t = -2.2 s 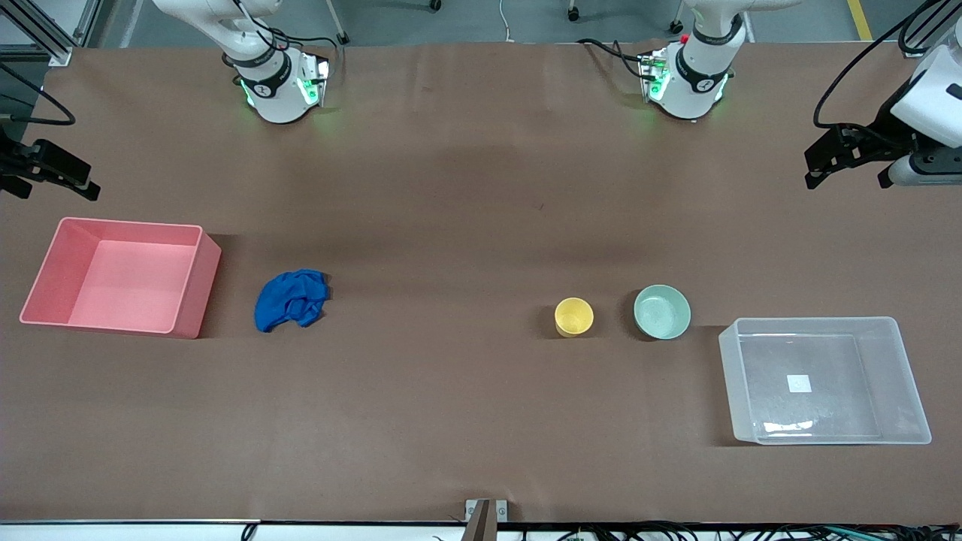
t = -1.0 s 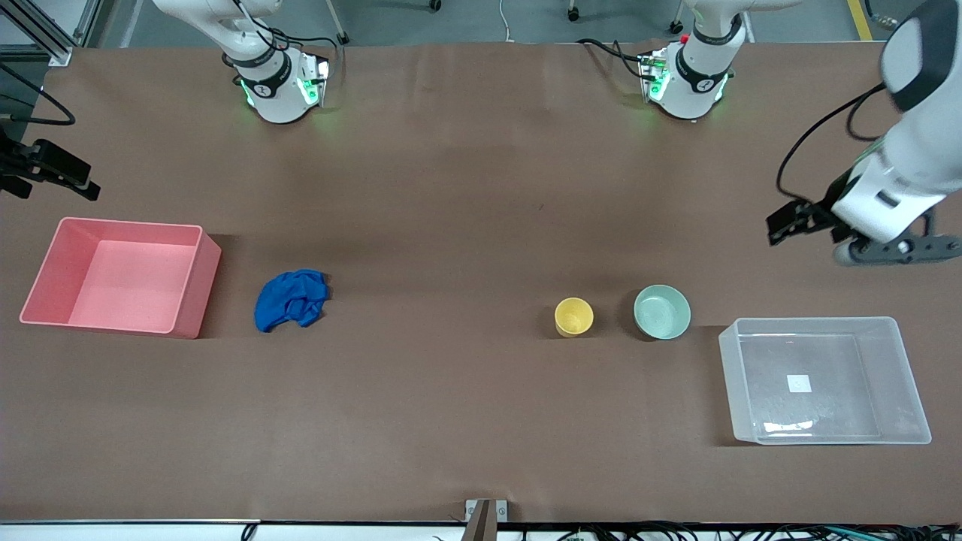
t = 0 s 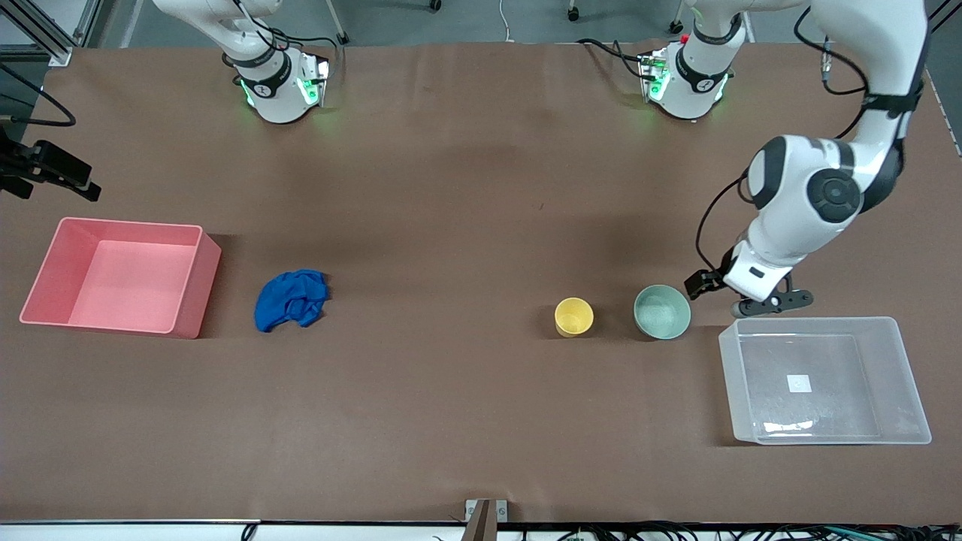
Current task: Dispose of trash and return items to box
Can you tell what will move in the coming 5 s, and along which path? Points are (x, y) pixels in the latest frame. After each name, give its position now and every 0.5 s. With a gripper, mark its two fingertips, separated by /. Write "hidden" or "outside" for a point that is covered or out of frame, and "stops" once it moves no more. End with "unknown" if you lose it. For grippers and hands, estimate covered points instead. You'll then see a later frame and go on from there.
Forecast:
green bowl: (661, 311) (661, 313) (661, 314) (668, 318) (708, 331) (780, 343) (798, 355) (784, 367) (777, 371) stops
blue cloth: (292, 299) (292, 299) (292, 299) (292, 299) (292, 299) (292, 299) (292, 299) (292, 299) (292, 299) (292, 299) (237, 281)
robot's left gripper: (692, 297)/(732, 290) (679, 303)/(705, 297) (677, 306)/(688, 303) (685, 315)/(686, 315) (732, 328)/(733, 328) (817, 346)/(819, 346) (828, 361)/(829, 361) (810, 372)/(811, 372) (804, 380)/(823, 382) (773, 356)/(819, 356) (670, 327)/(713, 318)
robot's right gripper: (32, 193)/(95, 195) (32, 194)/(95, 197) (32, 195)/(95, 197) (32, 198)/(94, 200) (67, 205)/(127, 204) (152, 268)/(202, 267) (236, 297)/(279, 294) (255, 292)/(294, 290) (274, 298)/(297, 297) (284, 298)/(285, 297) (225, 277)/(226, 278)

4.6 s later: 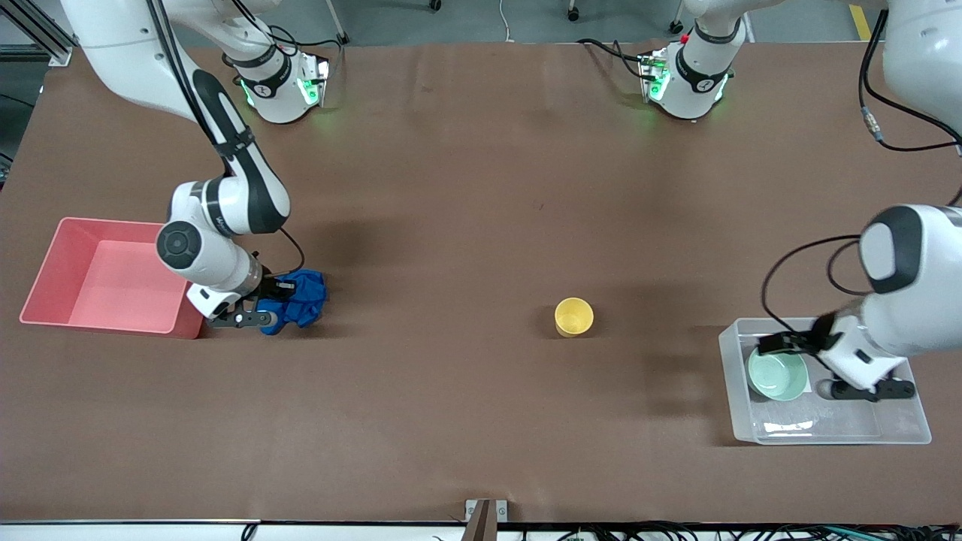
blue cloth: (292, 299) (228, 278) (163, 262) (149, 275) (159, 292) stops
yellow cup: (573, 317) (573, 317) (573, 317) (570, 319) (582, 333) (653, 357) (768, 370) (791, 373) stops
robot's left gripper: (759, 351)/(805, 350) (659, 326)/(701, 316) (590, 321)/(627, 304) (576, 322)/(594, 312) (586, 323)/(587, 323) (671, 354)/(673, 353) (790, 370)/(791, 370) (838, 373)/(840, 373) (807, 372)/(809, 372) (796, 376)/(821, 376) (812, 358)/(864, 361)
robot's right gripper: (282, 297)/(282, 297) (213, 272)/(214, 272) (135, 251)/(137, 251) (113, 259)/(123, 261) (80, 261)/(121, 265) (64, 215)/(121, 217) (63, 164)/(126, 168) (49, 174)/(114, 179) (49, 184)/(112, 188) stops

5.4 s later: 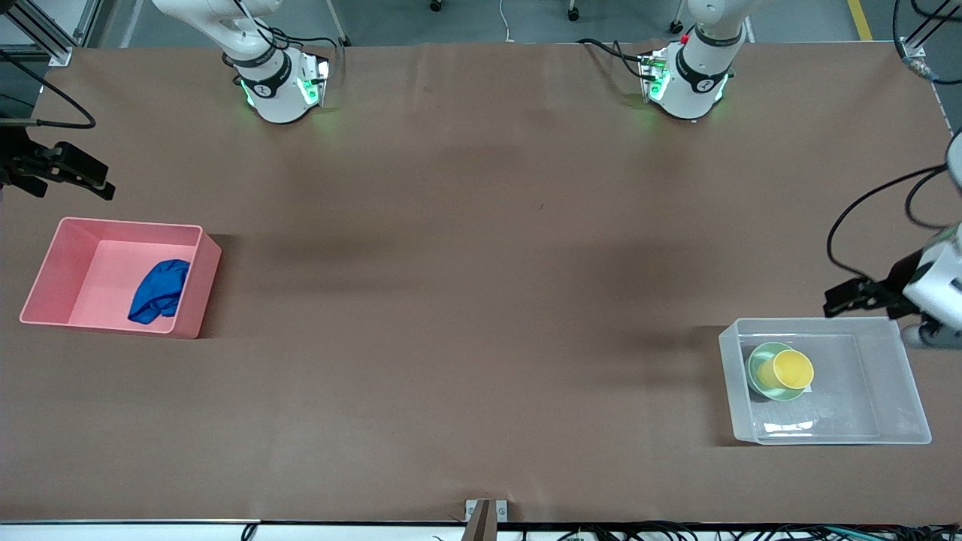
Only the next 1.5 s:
robot's left gripper: (828, 314)/(886, 315) (840, 257)/(908, 260) (833, 223)/(903, 225) (814, 193)/(880, 194)

